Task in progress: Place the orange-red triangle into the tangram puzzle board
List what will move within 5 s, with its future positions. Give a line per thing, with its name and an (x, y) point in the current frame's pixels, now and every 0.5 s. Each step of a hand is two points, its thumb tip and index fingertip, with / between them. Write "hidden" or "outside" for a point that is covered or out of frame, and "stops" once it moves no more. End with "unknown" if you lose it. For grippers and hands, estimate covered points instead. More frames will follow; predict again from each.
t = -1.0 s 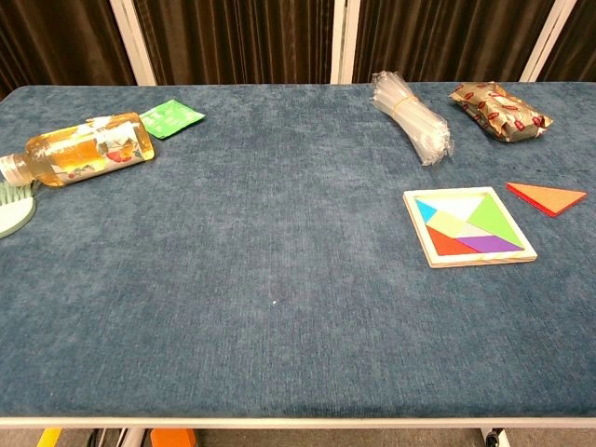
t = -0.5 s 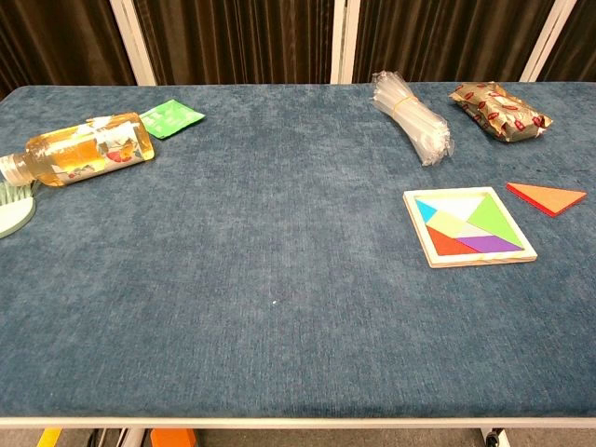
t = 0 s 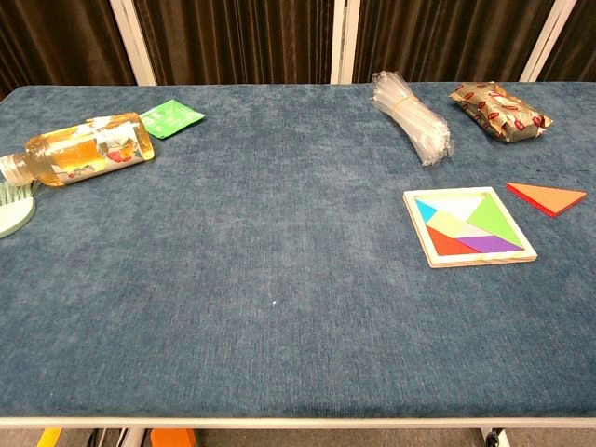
orange-red triangle piece: (548, 197) (548, 197) (548, 197) (548, 197) (548, 197) (546, 199) (542, 195) (499, 187) (469, 190) (458, 197) (456, 200)
five-fingered robot hand: outside (594, 197)/(588, 132) (593, 213)/(556, 153) (577, 221)/(544, 168) (563, 222)/(540, 186) (554, 220)/(533, 189) (549, 215)/(530, 183) (511, 207)/(487, 175) (483, 211)/(456, 180) (471, 217)/(446, 186) (468, 219)/(444, 189)

